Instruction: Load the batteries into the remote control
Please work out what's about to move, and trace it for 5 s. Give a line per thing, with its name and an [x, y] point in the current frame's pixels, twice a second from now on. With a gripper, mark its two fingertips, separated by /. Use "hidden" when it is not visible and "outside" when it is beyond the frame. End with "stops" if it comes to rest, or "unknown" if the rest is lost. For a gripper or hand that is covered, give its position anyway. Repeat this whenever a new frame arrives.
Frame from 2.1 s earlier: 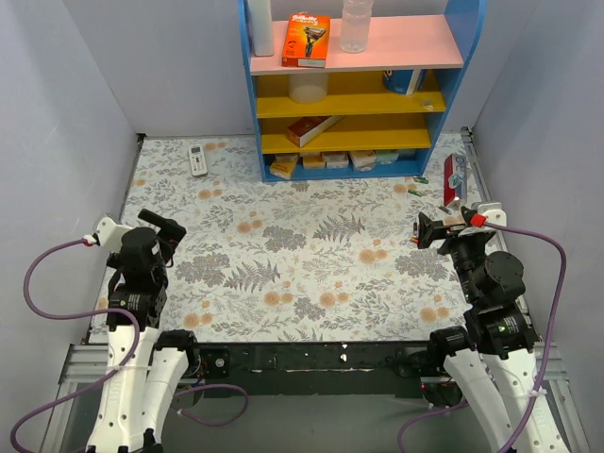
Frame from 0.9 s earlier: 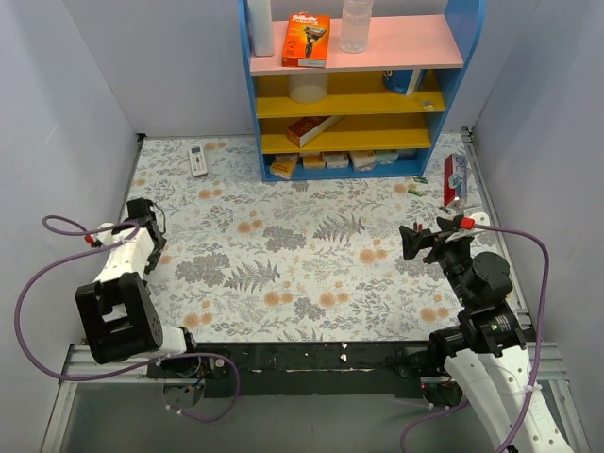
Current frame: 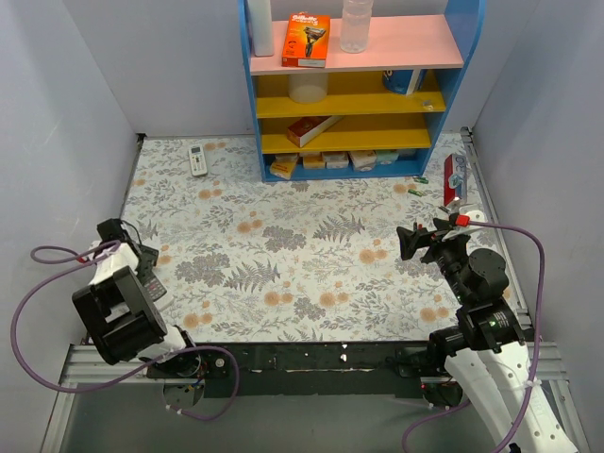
white remote control: [154, 288] [222, 259] [288, 244] [295, 249] [295, 249] [296, 251] [304, 246] [318, 228] [325, 220] [322, 212] [314, 207]
robot's left gripper: [142, 293]/[154, 265] [215, 264]/[225, 249] [279, 244]/[281, 242] [280, 250]/[306, 233] [278, 245]/[306, 232] [283, 245]/[299, 238] [292, 244]/[307, 235] [312, 218]/[323, 211] [323, 210]/[332, 204] [316, 211]/[330, 204] [295, 204]/[317, 194]
robot's right gripper: [399, 226]/[432, 219] [394, 229]/[425, 220] [360, 253]/[381, 240] [349, 252]/[367, 244] [353, 249]/[373, 241] [351, 259]/[370, 252] [337, 256]/[350, 250] [330, 247]/[336, 242] [325, 246]/[324, 240] [322, 246]/[321, 241] [314, 233]/[323, 225]

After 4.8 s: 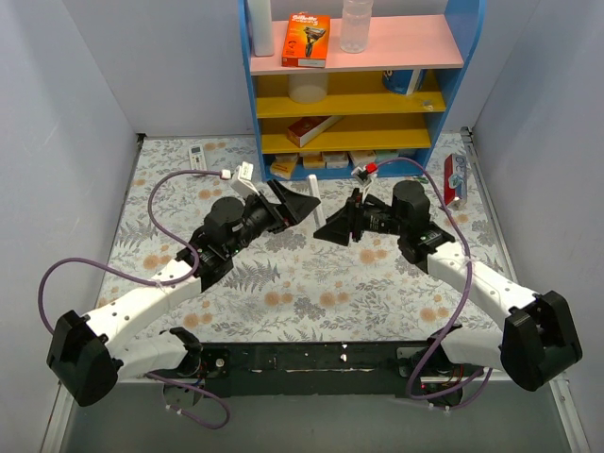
white remote control: [316, 203] [309, 213] [302, 220] [299, 226] [295, 234] [283, 254] [280, 245] [280, 242] stops
white battery cover: hidden hidden hidden hidden hidden [297, 268] [298, 253] [298, 249] [300, 248] stops
robot's left gripper: [298, 207]/[319, 199] [291, 205]/[318, 191] [291, 218]/[313, 204] [287, 221]/[301, 210] [290, 226]/[294, 223] [271, 254]/[274, 251] [268, 235]/[269, 233] [268, 234]/[269, 231] [270, 234]/[271, 232] [269, 237]/[270, 234] [269, 231]/[270, 229]
robot's right gripper: [314, 232]/[320, 225] [313, 247]/[324, 236] [307, 252]/[318, 239] [305, 254]/[316, 240] [302, 261]/[320, 239] [307, 253]/[330, 246] [296, 256]/[313, 258] [299, 250]/[310, 255] [298, 243]/[306, 247] [306, 252]/[308, 253] [308, 248]/[316, 254]

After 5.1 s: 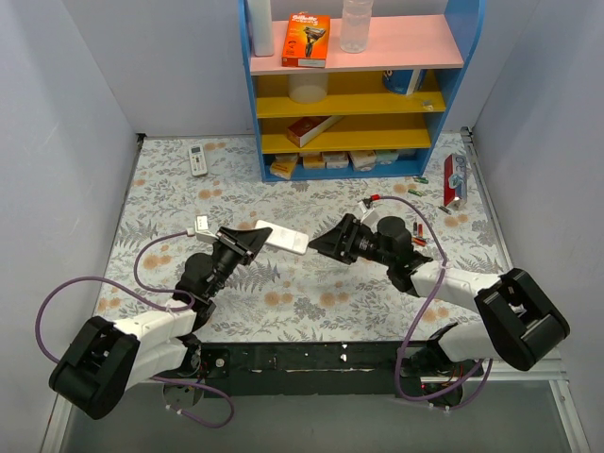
white remote control: [282, 238] [285, 237] [289, 235] [291, 234] [292, 239] [293, 247] [294, 255] [289, 255] [277, 254] [275, 264] [269, 272]
white battery cover: [300, 243] [303, 243] [307, 242] [309, 242] [310, 246] [312, 255] [313, 265] stops
robot's left gripper: [269, 230]/[270, 227] [275, 226]/[276, 223] [277, 225]/[278, 223] [278, 224]/[279, 222] [279, 227]/[280, 225] [283, 237]/[285, 235] [283, 246]/[285, 243] [276, 245]/[278, 243] [266, 245]/[269, 243] [266, 250]/[269, 247] [250, 270]/[265, 252]
robot's right gripper: [309, 243]/[318, 249] [305, 239]/[314, 245] [303, 236]/[308, 240] [308, 239]/[309, 241] [308, 241]/[311, 243] [310, 252]/[313, 255] [315, 262]/[318, 264] [318, 265]/[322, 267] [321, 260]/[329, 261] [328, 251]/[345, 248] [342, 254]/[364, 249]

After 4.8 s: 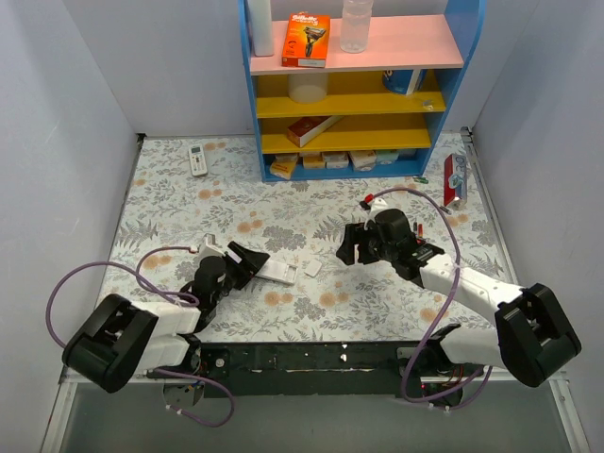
white remote control: [274, 271] [261, 273] stops
red-orange battery: hidden hidden hidden hidden [416, 242] [416, 242] [416, 242] [416, 242] [416, 244] [411, 249] [408, 251]
robot's left gripper: [255, 267]/[267, 254] [232, 273]/[255, 256] [226, 285]/[255, 272] [226, 273]/[256, 258] [225, 269]/[255, 256] [229, 270]/[260, 259] [226, 255]/[257, 245] [228, 260]/[259, 251] [233, 273]/[263, 262] stops
robot's right gripper: [338, 252]/[357, 248] [357, 246]/[384, 244] [373, 241]/[401, 241] [380, 235]/[408, 237] [402, 223]/[419, 226] [425, 225]/[439, 229] [424, 225]/[437, 229] [416, 228]/[429, 233] [411, 235]/[423, 240] [412, 239]/[420, 242] [410, 242]/[415, 243]

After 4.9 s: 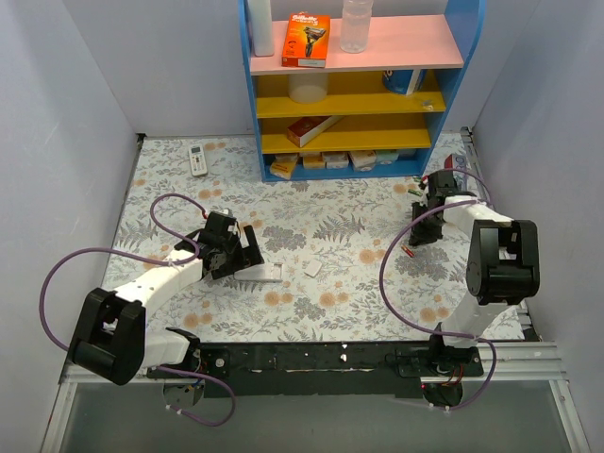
white remote control: [258, 273] [258, 273] [258, 272] [264, 269] [268, 268] [270, 267] [271, 267] stops
dark battery: [412, 243] [411, 242] [407, 242] [361, 236] [301, 248] [289, 257] [289, 261] [288, 259] [287, 257] [290, 258] hidden
robot's left gripper: [233, 272]/[263, 260] [233, 273]/[263, 263] [233, 275]/[263, 264] [244, 278]/[272, 266] [242, 273]/[270, 259] [244, 278]/[264, 267] [249, 277]/[261, 270] [250, 277]/[261, 271] stops
robot's right gripper: [411, 242]/[416, 243] [408, 239]/[414, 239] [410, 238]/[410, 238] [353, 230]/[353, 230] [292, 236]/[292, 236] [284, 249]/[284, 249] [285, 255]/[285, 255] [284, 252]/[284, 252] [283, 246]/[283, 246] [288, 252]/[288, 252] [288, 254]/[288, 254]

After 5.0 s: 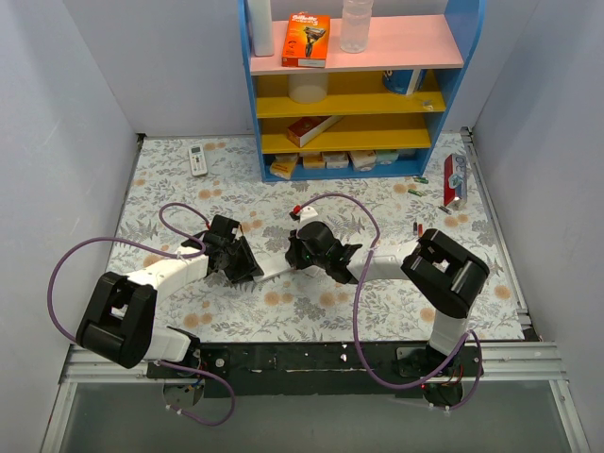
robot's right gripper: [288, 254]/[288, 254] [286, 256]/[289, 255] [285, 256]/[292, 253] [283, 255]/[297, 249] [287, 246]/[295, 233] [294, 245]/[297, 232] [295, 256]/[295, 248] [294, 254]/[294, 251] [294, 253]/[294, 251] stops

